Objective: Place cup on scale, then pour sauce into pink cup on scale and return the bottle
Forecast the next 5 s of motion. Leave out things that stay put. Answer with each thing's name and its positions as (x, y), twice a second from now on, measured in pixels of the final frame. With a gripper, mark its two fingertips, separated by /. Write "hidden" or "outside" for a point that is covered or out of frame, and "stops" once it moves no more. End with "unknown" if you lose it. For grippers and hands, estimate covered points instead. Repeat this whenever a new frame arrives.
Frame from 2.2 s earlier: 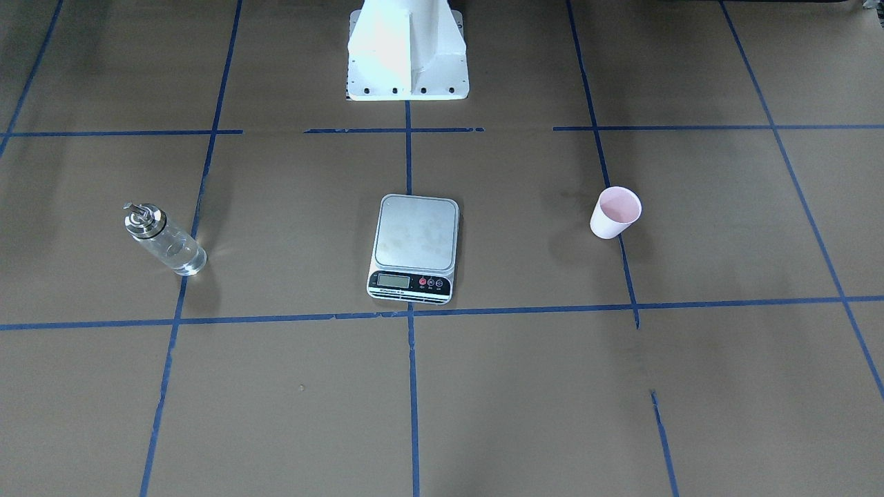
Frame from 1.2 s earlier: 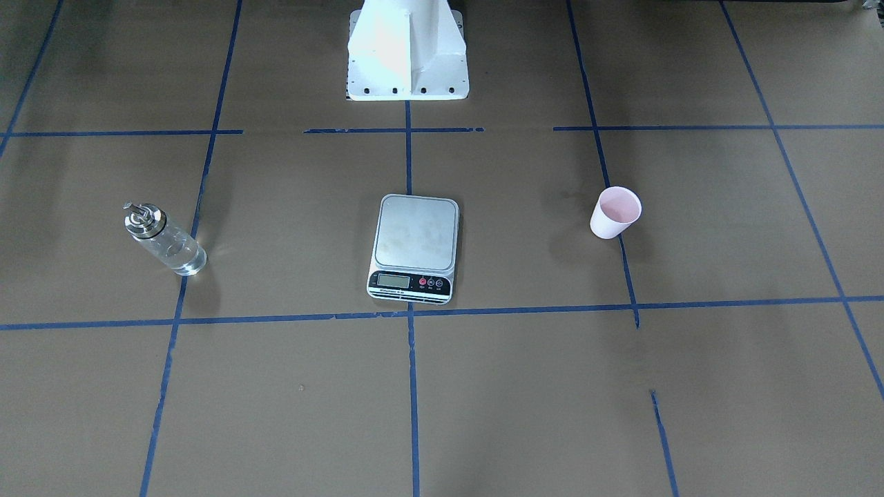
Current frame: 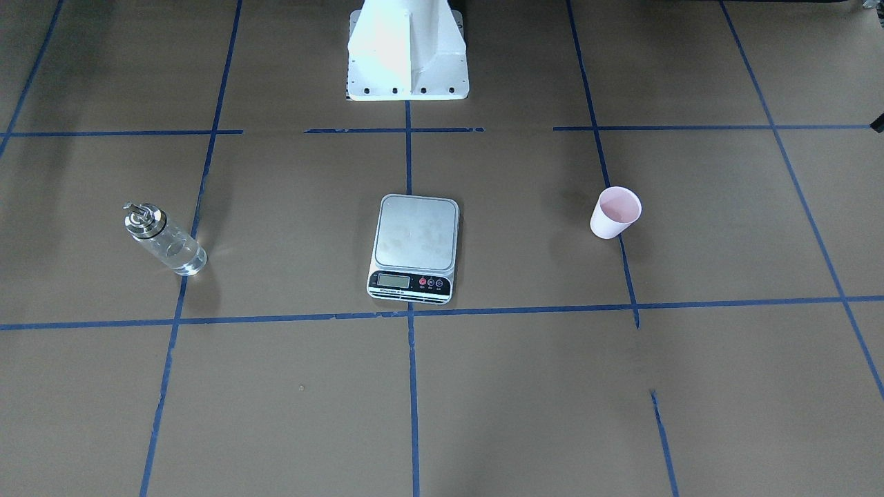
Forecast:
pink cup: (615, 213) (615, 213) (615, 213) (615, 213) (614, 213) (613, 212) (611, 211) (551, 211) (461, 211) (424, 216) (414, 220)
robot's left gripper: outside/(872, 134) (792, 192)/(740, 172) (671, 198)/(633, 191) (658, 204)/(632, 202) (652, 204)/(628, 202) (643, 207)/(626, 205) (632, 209)/(624, 209) (601, 207)/(600, 207) (484, 202)/(483, 202) (435, 217)/(433, 217) (434, 215)/(432, 215)

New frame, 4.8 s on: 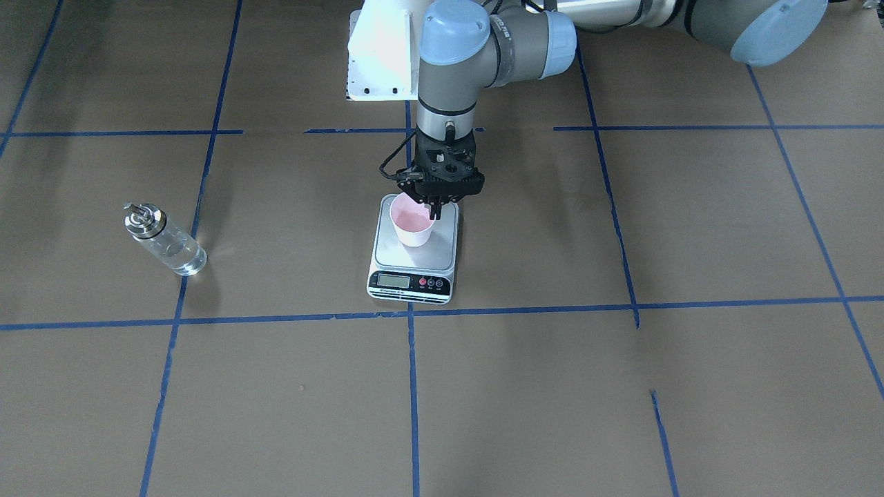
robot's left gripper: (433, 216)/(431, 216) (438, 215)/(428, 215) (470, 200)/(426, 198) (566, 172)/(509, 160) (809, 197)/(736, 182) outside outside outside stops
robot's right gripper: outside outside outside outside (63, 121)/(10, 139) (159, 113)/(104, 126) (216, 121)/(161, 129) (205, 153)/(152, 161) (191, 188)/(140, 195) (195, 211)/(144, 216) (198, 216)/(146, 221)

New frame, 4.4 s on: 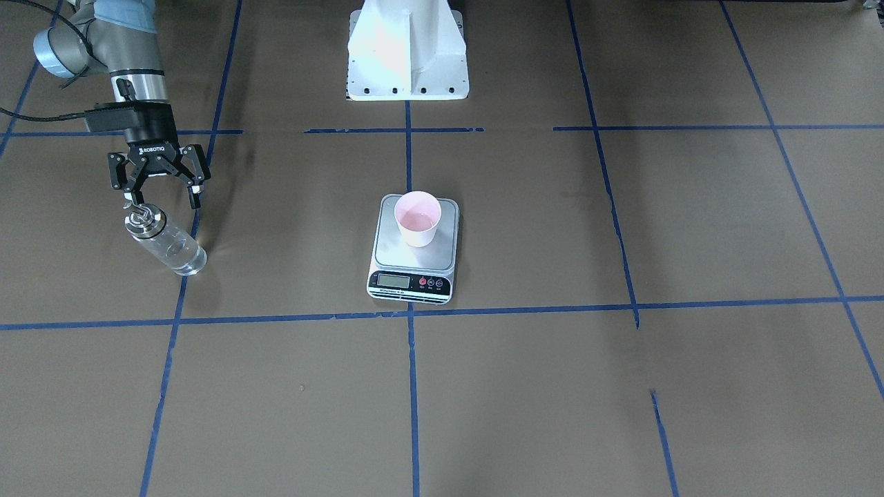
clear glass bottle with metal spout: (166, 240) (166, 240) (166, 240) (166, 240) (166, 240) (166, 240) (167, 240) (186, 235) (215, 226) (244, 218) (268, 216)
robot's right gripper: (195, 209)/(144, 214) (199, 215)/(147, 220) (192, 219)/(137, 223) (188, 223)/(132, 226) (186, 238)/(129, 240) (184, 248)/(126, 249) (179, 254)/(138, 256) (190, 244)/(147, 246) (224, 235)/(175, 236) (274, 234)/(228, 229) (309, 215)/(280, 201)

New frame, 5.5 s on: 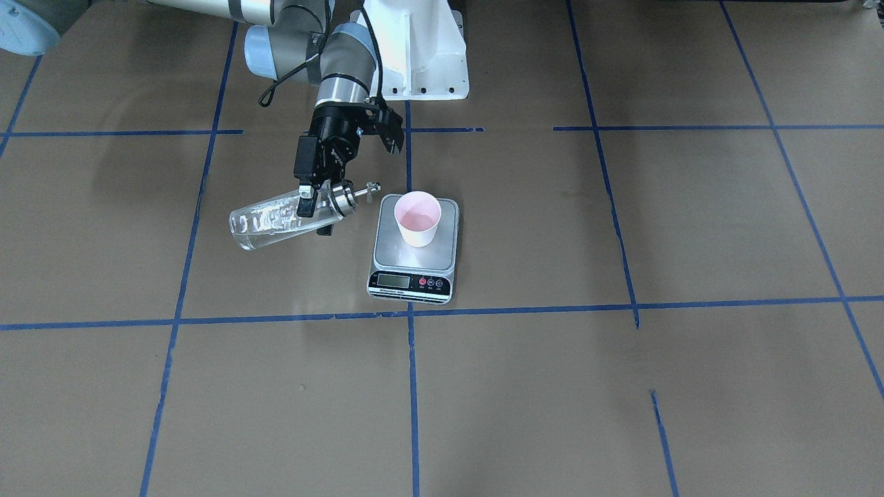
clear glass bottle with metal spout: (293, 215) (297, 217) (299, 214) (302, 212) (305, 209) (306, 208) (307, 207) (308, 206) (309, 205) (313, 204) (321, 204)
robot's right gripper: (323, 232)/(306, 216) (325, 236)/(316, 218) (327, 233)/(323, 214) (332, 234)/(331, 214) (331, 231)/(331, 211) (330, 230)/(332, 209) (331, 229)/(332, 208) (331, 229)/(333, 208) (332, 229)/(333, 208) (340, 223)/(336, 202) (350, 220)/(334, 202)

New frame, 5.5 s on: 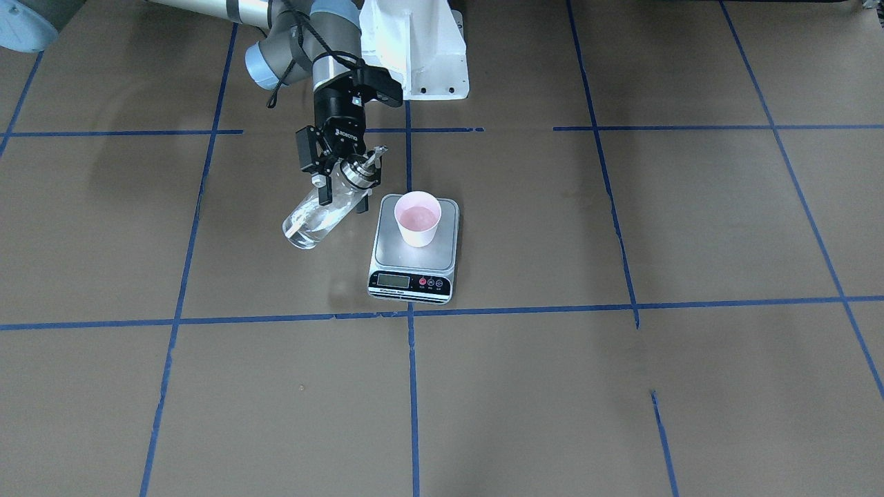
clear glass bottle with metal spout: (329, 204) (302, 198) (257, 203) (210, 212) (187, 216) stops
robot's right gripper: (360, 210)/(328, 203) (331, 196)/(289, 196) (290, 219)/(246, 224) (220, 224)/(177, 225) (194, 232)/(152, 231) (198, 234)/(157, 233) (204, 232)/(163, 232) stops

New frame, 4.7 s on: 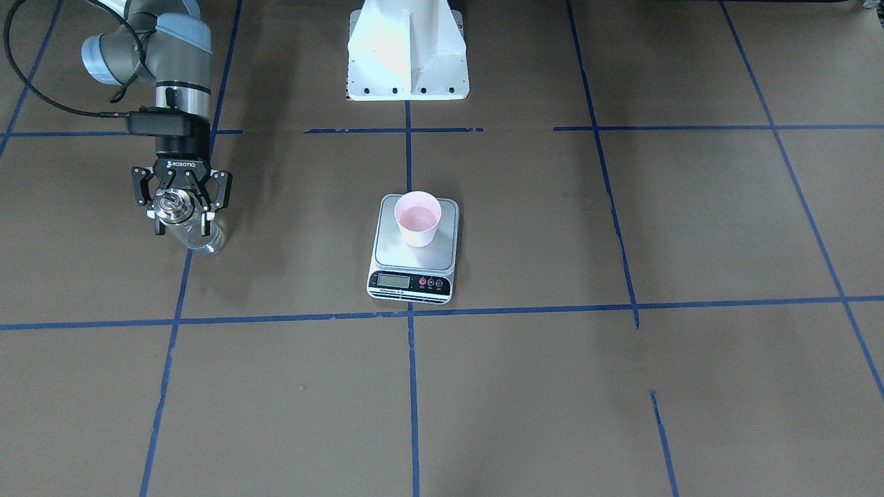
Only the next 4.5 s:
robot's right gripper: (204, 236)/(163, 235) (204, 236)/(163, 235) (207, 234)/(160, 233) (212, 230)/(156, 229) (207, 218)/(152, 219) (215, 203)/(162, 205) (169, 192)/(115, 195) (117, 211)/(56, 211) (3, 234)/outside outside

